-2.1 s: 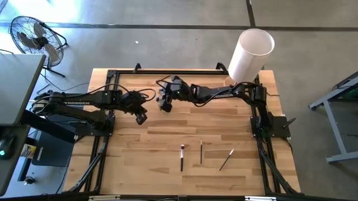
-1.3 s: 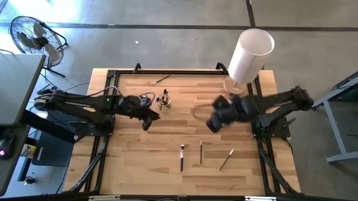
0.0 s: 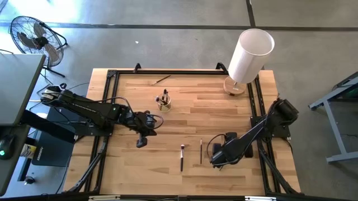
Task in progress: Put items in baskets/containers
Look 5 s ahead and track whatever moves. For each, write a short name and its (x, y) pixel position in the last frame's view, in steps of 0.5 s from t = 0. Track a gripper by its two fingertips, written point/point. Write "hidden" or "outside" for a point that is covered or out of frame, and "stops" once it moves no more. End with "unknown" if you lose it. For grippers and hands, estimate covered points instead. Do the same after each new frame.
thin black brush with white tip: (227, 160) (228, 159) (230, 159) (219, 155) (189, 130) (176, 117) (169, 108) (162, 99) stops
robot's left gripper: (157, 135)/(157, 135) (155, 135)/(155, 135) (155, 135)/(155, 135) (156, 134)/(156, 134) (149, 130)/(149, 130) (136, 127)/(136, 127) (135, 125)/(135, 125) (136, 125)/(136, 125) (139, 125)/(139, 125) (142, 123)/(142, 123) (142, 123)/(142, 123)
robot's right gripper: (232, 151)/(235, 151) (232, 150)/(236, 150) (230, 150)/(232, 150) (220, 145)/(221, 144) (183, 127)/(183, 127) (166, 79)/(166, 79) (155, 88)/(155, 88) (160, 94)/(162, 91) (187, 113)/(188, 112) (202, 133)/(202, 133) (201, 138)/(203, 138)

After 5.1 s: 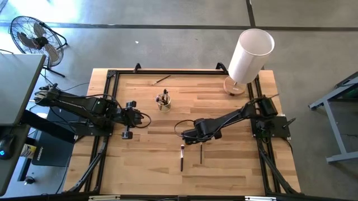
slim dark makeup brush: (201, 151) (201, 151) (194, 130) (171, 90) (163, 94) (164, 99) stops
robot's left gripper: (142, 123)/(142, 123) (141, 124)/(141, 124) (143, 124)/(143, 124) (145, 119)/(145, 119) (149, 116)/(149, 116) (150, 121)/(150, 121) (150, 121)/(150, 121) (149, 126)/(149, 126) (147, 126)/(147, 126) (144, 125)/(144, 125) (144, 125)/(144, 125)
robot's right gripper: (200, 139)/(203, 138) (199, 139)/(200, 138) (190, 117)/(190, 117) (168, 84)/(168, 84) (159, 86)/(159, 86) (162, 93)/(163, 91) (186, 108)/(186, 107) (188, 138)/(188, 138) (185, 145)/(185, 145) (183, 147)/(185, 147) (180, 146)/(181, 146)

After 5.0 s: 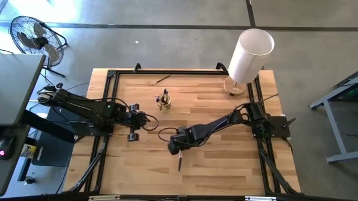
thick black and silver makeup brush: (181, 158) (172, 113) (162, 89) (162, 98) stops
thin brush with pale bristles: (161, 80) (161, 80) (161, 80) (161, 80) (161, 80) (161, 80) (161, 80) (161, 80) (161, 80) (157, 82) (150, 87)
robot's left gripper: (144, 125)/(144, 125) (145, 125)/(145, 125) (148, 120)/(148, 120) (149, 113)/(149, 113) (146, 98)/(150, 101) (144, 76)/(149, 79) (149, 81)/(152, 84) (151, 83)/(154, 86) (149, 86)/(150, 88) (148, 90)/(148, 90) (142, 89)/(142, 89)
robot's right gripper: (180, 146)/(181, 146) (170, 103)/(170, 103) (159, 81)/(159, 81) (159, 89)/(159, 86) (181, 87)/(181, 83) (187, 89)/(188, 85) (187, 86)/(189, 83) stops

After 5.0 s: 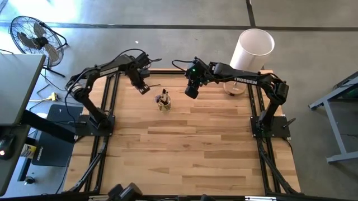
thin brush with pale bristles: (150, 87) (144, 89) (147, 93) (140, 102) (140, 104) (140, 104) (140, 104) (140, 104) (140, 104) (136, 98) (143, 89)
robot's left gripper: (142, 89)/(142, 89) (138, 89)/(138, 89) (139, 91)/(139, 91) (138, 89)/(138, 89) (138, 94)/(138, 94) (130, 106)/(133, 109) (131, 107)/(134, 109) (130, 109)/(133, 112) (131, 113)/(131, 113) (127, 108)/(127, 108) (133, 100)/(133, 100)

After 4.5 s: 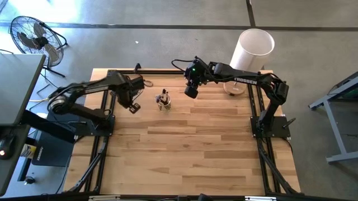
thin brush with pale bristles: (136, 98) (143, 89) (158, 88) (165, 92) (168, 92) (167, 88) (163, 93) (164, 97) stops
robot's left gripper: (127, 108)/(127, 108) (133, 100)/(133, 100) (148, 101)/(148, 101) (157, 103)/(157, 103) (162, 101)/(162, 101) (160, 90)/(162, 91) (132, 75)/(134, 78) (129, 77)/(131, 81) (145, 90)/(145, 91) (144, 111)/(144, 111) (141, 122)/(141, 122)
robot's right gripper: (186, 84)/(188, 81) (184, 89)/(184, 85) (164, 95)/(162, 91) (166, 92)/(164, 90) (167, 92)/(167, 91) (172, 90)/(172, 90) (160, 89)/(160, 89) (163, 97)/(165, 93) (177, 93)/(178, 90) (196, 95)/(196, 95) (200, 99)/(200, 99)

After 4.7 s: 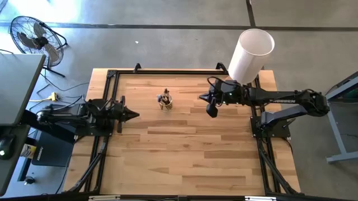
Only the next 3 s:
robot's right gripper: (199, 97)/(199, 97) (201, 101)/(201, 101) (214, 110)/(214, 110) (223, 113)/(223, 113) stops

